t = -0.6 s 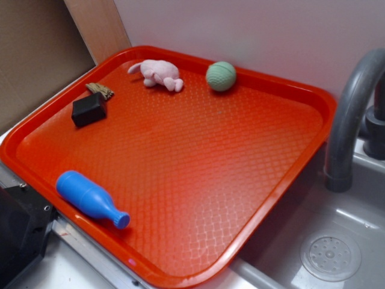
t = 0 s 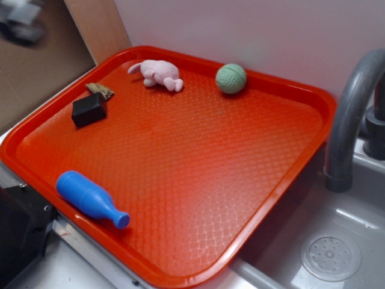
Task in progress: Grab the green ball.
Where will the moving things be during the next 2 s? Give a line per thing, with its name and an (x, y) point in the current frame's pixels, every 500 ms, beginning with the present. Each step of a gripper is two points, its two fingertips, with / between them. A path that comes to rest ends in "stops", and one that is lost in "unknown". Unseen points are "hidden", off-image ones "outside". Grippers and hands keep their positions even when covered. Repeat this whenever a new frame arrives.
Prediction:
green ball: (231, 79) (223, 77) (223, 76) (217, 75) (214, 78)
robot's right gripper: (2, 28)/(35, 41) (181, 78)/(215, 100) (217, 64)/(250, 80) (205, 59)/(238, 70) (216, 71)/(240, 80)

